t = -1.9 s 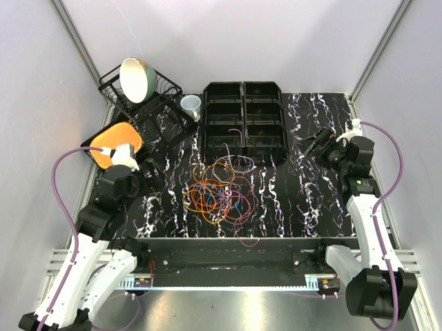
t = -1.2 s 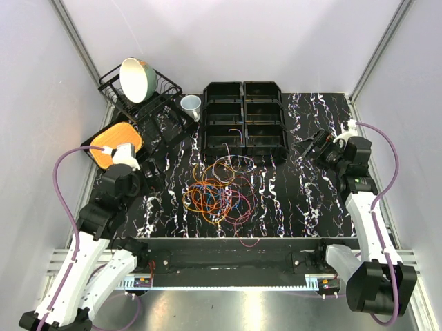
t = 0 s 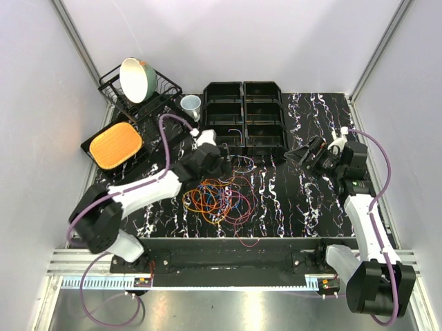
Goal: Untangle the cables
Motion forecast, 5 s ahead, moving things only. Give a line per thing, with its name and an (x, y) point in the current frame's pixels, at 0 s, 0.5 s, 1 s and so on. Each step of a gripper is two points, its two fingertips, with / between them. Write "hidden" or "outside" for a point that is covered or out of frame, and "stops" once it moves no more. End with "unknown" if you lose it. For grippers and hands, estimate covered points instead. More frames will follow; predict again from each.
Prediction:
white cable: (233, 161) (233, 161) (233, 161) (240, 137) (238, 141) (241, 168) (253, 189) (253, 185) (258, 178) (252, 165) (256, 135)
left gripper: (229, 156)/(231, 172) (240, 151)/(240, 162) (242, 150)/(242, 154) (239, 117)/(239, 119) (225, 115)/(225, 117) (233, 148)/(233, 150) (243, 165)/(243, 167) (252, 164)/(252, 166) (244, 153)/(254, 167) (195, 162)/(200, 173) (171, 178)/(173, 193)
right gripper: (284, 154)/(296, 165) (281, 157)/(294, 167) (281, 158)/(295, 168) (287, 144)/(302, 159) (290, 134)/(310, 153) (289, 127)/(296, 138) (275, 140)/(280, 157) (264, 147)/(268, 160) (267, 144)/(268, 147) (267, 131)/(268, 134) (270, 101)/(271, 103)

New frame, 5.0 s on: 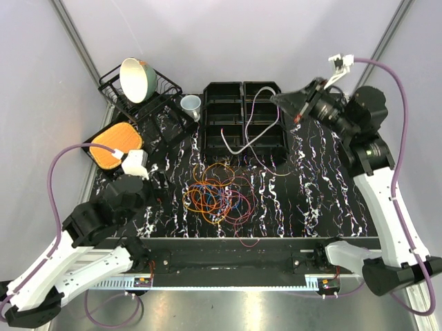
white cable: (257, 132) (247, 83) (254, 66) (260, 86) (264, 105) (263, 105) (263, 107) stops
left gripper: (168, 179)/(171, 194) (165, 186)/(167, 201) (164, 186)/(166, 201) (164, 185)/(165, 200) (164, 185)/(166, 200) (164, 185)/(166, 200) (164, 185)/(166, 200) (164, 185)/(166, 200) (168, 181)/(170, 196) (194, 183)/(194, 198) (204, 190)/(202, 196)
right gripper: (271, 98)/(271, 100) (269, 35)/(270, 37) (268, 27)/(269, 29) (274, 57)/(275, 60) (280, 86)/(281, 88) (277, 89)/(278, 92) (271, 91)/(273, 100) (268, 89)/(272, 99) (268, 93)/(274, 103) (267, 123)/(276, 133) (266, 132)/(277, 142)

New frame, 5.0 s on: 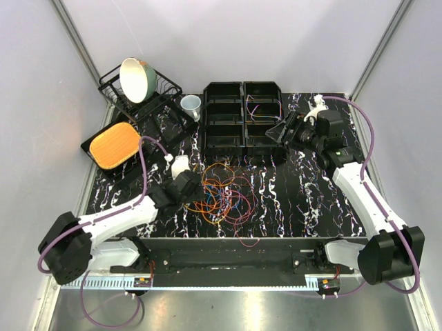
orange cable: (209, 195) (208, 192) (208, 153) (213, 176) (217, 179) (220, 179) (218, 104) (233, 134) (232, 133) (234, 135) (234, 136)
blue cable: (214, 197) (213, 197) (203, 181) (204, 186) (205, 185) (206, 182) (210, 158) (242, 183) (235, 181) stops
left gripper: (204, 190)/(203, 196) (201, 178)/(200, 181) (192, 124)/(192, 126) (201, 158)/(201, 160) (211, 165)/(211, 167) (216, 166)/(216, 169) (200, 175)/(207, 183) (211, 178)/(215, 186) (227, 171)/(229, 182) (236, 165)/(235, 177) (235, 167)/(234, 174)
right gripper: (266, 132)/(278, 143) (265, 134)/(278, 144) (266, 119)/(281, 132) (260, 132)/(274, 142) (237, 148)/(240, 160) (224, 160)/(224, 163) (232, 39)/(233, 41) (229, 59)/(230, 61) (233, 61)/(233, 63) (236, 64)/(237, 66) (239, 67)/(240, 69)

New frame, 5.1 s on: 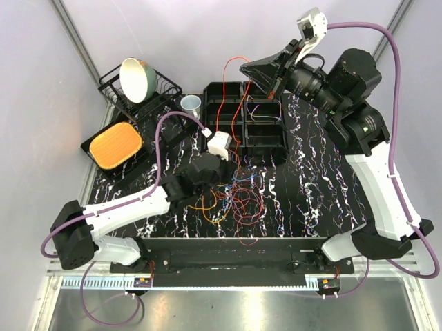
orange cable: (234, 137) (233, 131) (243, 120) (258, 107) (277, 101) (280, 111) (269, 115) (266, 117) (262, 113) (258, 108) (256, 107)
blue cable: (235, 181) (227, 182) (222, 190) (217, 194) (215, 192) (215, 192) (214, 191) (213, 188) (214, 187) (214, 183) (215, 179)
left gripper: (234, 168)/(233, 173) (225, 174)/(224, 178) (221, 184)/(221, 187) (218, 190)/(218, 193) (216, 188)/(216, 190) (217, 183)/(217, 189) (228, 169)/(227, 183) (250, 164)/(246, 177) (262, 161)/(258, 169) (259, 145)/(258, 147) (261, 104)/(261, 106)
right gripper: (240, 68)/(240, 70) (253, 61)/(253, 64) (264, 50)/(264, 52) (287, 31)/(288, 33) (323, 6)/(325, 8) (318, 14)/(320, 16) (294, 33)/(295, 35) (290, 41)/(291, 43) (293, 47)/(294, 49) (295, 58)/(296, 60) (292, 67)/(292, 69)

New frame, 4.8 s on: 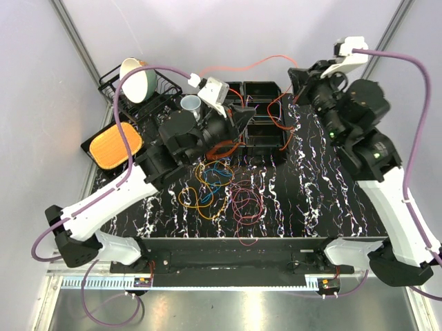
orange cable: (249, 109) (265, 105) (275, 107) (274, 115) (270, 120) (268, 123) (266, 126) (265, 131) stops
left gripper: (254, 110)/(254, 112) (270, 95)/(270, 97) (279, 97)/(279, 99) (279, 108)/(279, 110) (276, 119)/(276, 124) (270, 123)/(270, 133) (245, 128)/(245, 143) (205, 153)/(206, 169) (183, 180)/(184, 196) (179, 182)/(180, 198) (182, 181)/(183, 196)
right gripper: (289, 70)/(289, 72) (295, 62)/(296, 64) (297, 65)/(298, 67) (290, 78)/(291, 80) (281, 88)/(282, 90) (277, 93)/(277, 95) (277, 103)/(278, 105) (277, 122)/(278, 124) (277, 134)/(278, 137) (276, 132)/(280, 137) (271, 130)/(279, 138)

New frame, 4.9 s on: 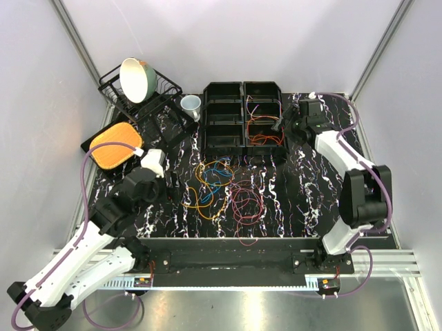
yellow cable: (207, 190) (207, 190) (207, 190) (207, 190) (207, 190) (206, 190) (203, 185) (204, 134) (209, 183) (221, 187) (225, 189)
blue cable: (215, 178) (215, 178) (215, 178) (215, 178) (215, 178) (215, 178) (214, 175) (201, 161) (197, 184) (195, 192) (193, 193)
left gripper: (180, 183)/(181, 198) (190, 176)/(191, 191) (202, 175)/(200, 188) (208, 173)/(204, 186) (209, 171)/(205, 182) (206, 171)/(205, 174) (206, 152)/(205, 155) (179, 114)/(179, 117) (203, 156)/(203, 158) (223, 166)/(223, 168) (228, 166)/(228, 168)
right gripper: (273, 127)/(281, 135) (265, 138)/(274, 147) (264, 149)/(272, 158) (265, 154)/(274, 163) (264, 155)/(273, 164) (262, 155)/(273, 164) (261, 152)/(271, 161) (262, 142)/(271, 153) (255, 142)/(270, 155) (245, 151)/(260, 159) (239, 159)/(245, 163)

